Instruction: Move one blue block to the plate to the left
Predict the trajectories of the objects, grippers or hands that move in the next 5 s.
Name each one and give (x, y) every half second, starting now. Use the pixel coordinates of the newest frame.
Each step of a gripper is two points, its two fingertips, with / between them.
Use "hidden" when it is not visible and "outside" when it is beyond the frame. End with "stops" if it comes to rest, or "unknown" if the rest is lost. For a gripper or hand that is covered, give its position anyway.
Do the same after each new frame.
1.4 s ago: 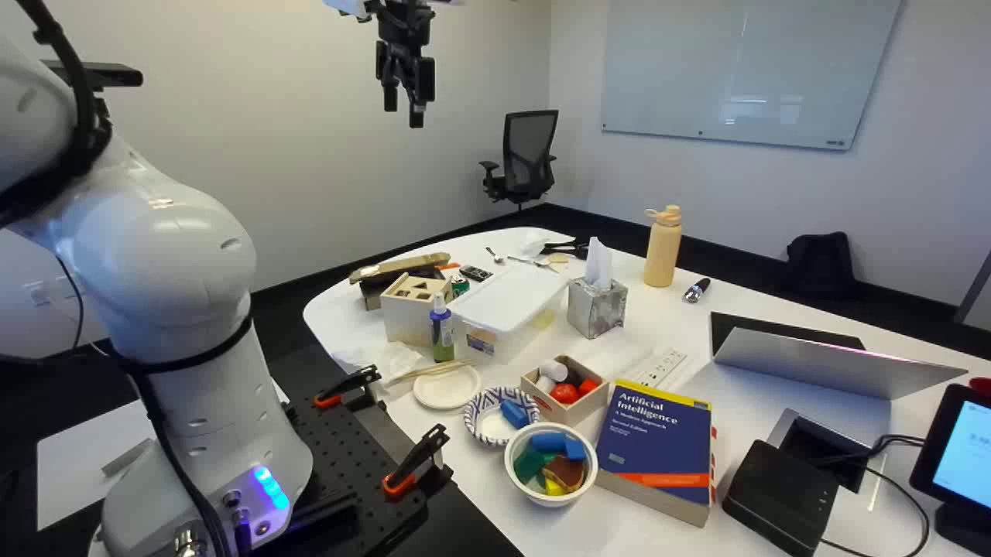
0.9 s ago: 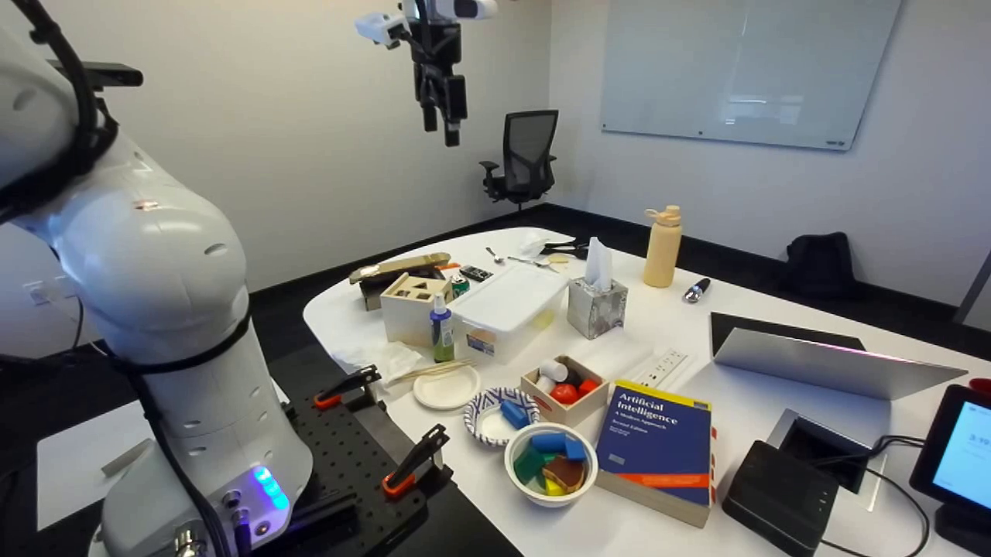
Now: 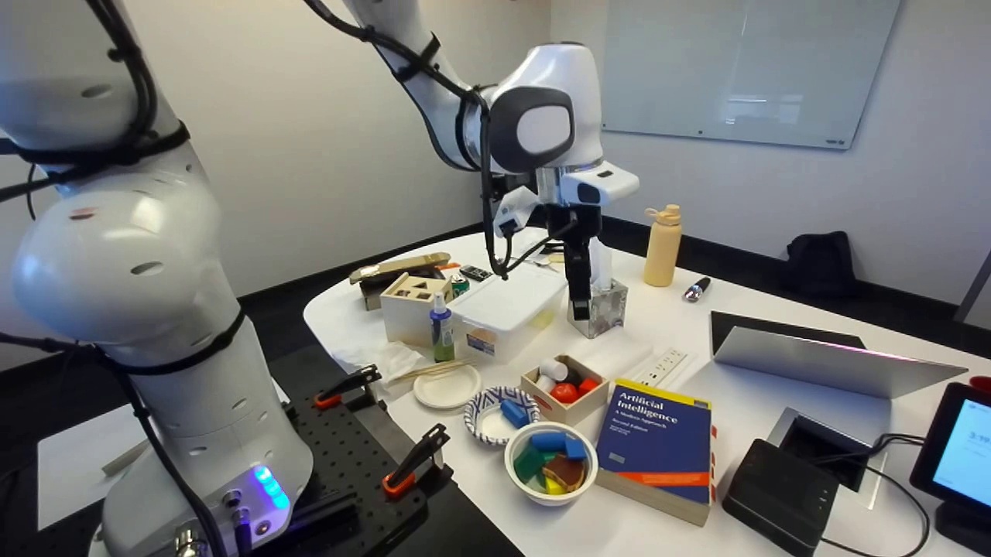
blue block: (574, 449) (574, 449) (574, 449) (574, 449) (574, 449) (574, 449) (573, 450) (576, 443) (571, 391) (498, 367) (482, 384)
gripper: (583, 315)/(579, 287) (579, 386)/(582, 357) (567, 421)/(569, 390) (571, 445)/(572, 413) (584, 461)/(583, 428) (582, 469)/(581, 436) (575, 472)/(574, 454) (583, 467)/(583, 453) (576, 402)/(573, 390) (497, 376)/(491, 366) (487, 395)/(481, 385)

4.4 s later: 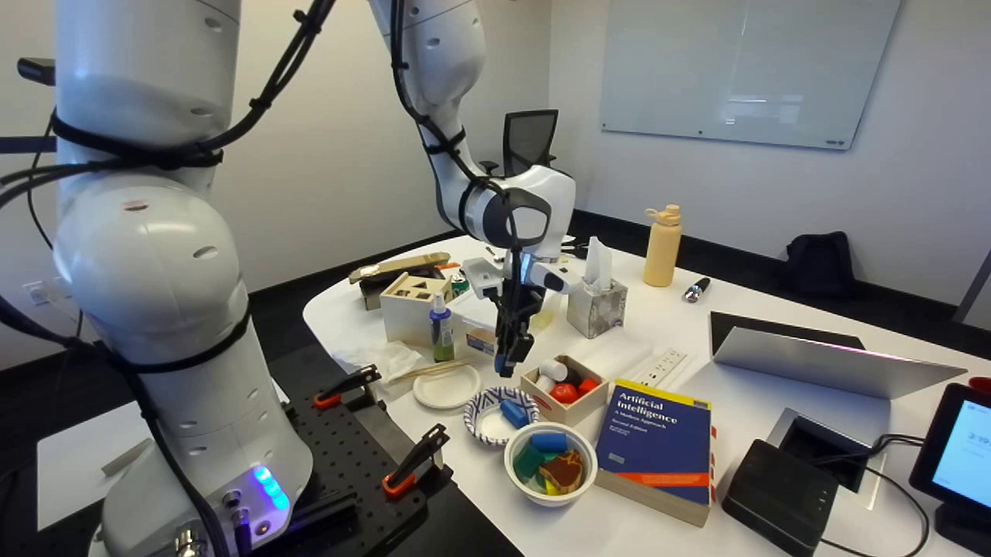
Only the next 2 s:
blue block: (502, 364) (483, 381) (486, 397) (491, 408) (494, 412)
gripper: (508, 376)/(503, 365) (486, 390)/(480, 380) (489, 411)/(481, 399) (500, 405)/(485, 380) (515, 354)/(499, 329)

